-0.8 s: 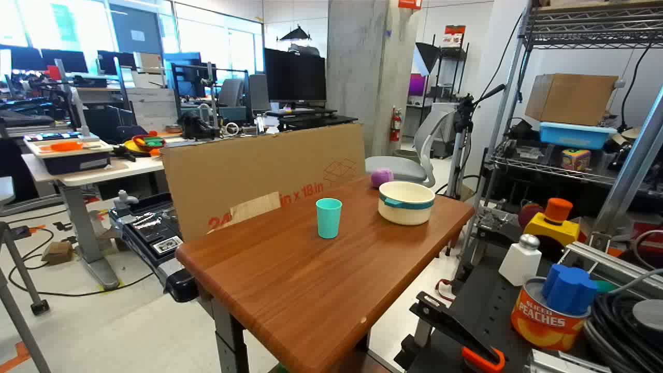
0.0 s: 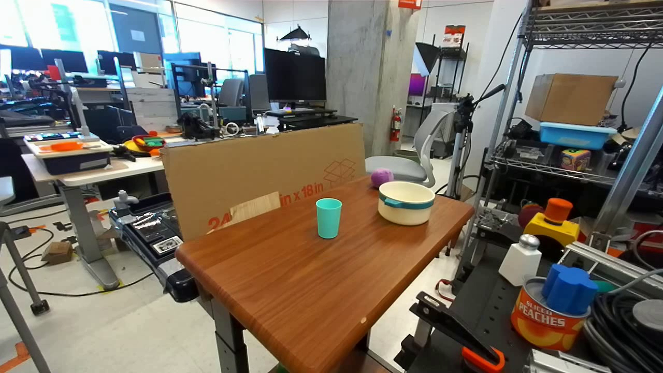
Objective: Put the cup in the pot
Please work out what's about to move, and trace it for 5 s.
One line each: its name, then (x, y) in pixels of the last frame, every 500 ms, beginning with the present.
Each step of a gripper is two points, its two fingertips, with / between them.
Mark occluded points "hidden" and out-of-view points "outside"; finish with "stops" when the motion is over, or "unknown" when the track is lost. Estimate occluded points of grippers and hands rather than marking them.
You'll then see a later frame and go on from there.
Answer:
teal plastic cup: (328, 218) (328, 218) (328, 218) (328, 218) (328, 218) (327, 218) (347, 180) (373, 132) (389, 135) (403, 151) (402, 172)
gripper: outside (384, 83)/(328, 65) (356, 138)/(311, 135) (354, 173)/(313, 176) (351, 200)/(310, 208) (339, 213)/(316, 218) (351, 187)/(332, 192) (383, 126)/(364, 126) (417, 120)/(399, 119) (419, 147)/(402, 147) (410, 169)/(394, 169)

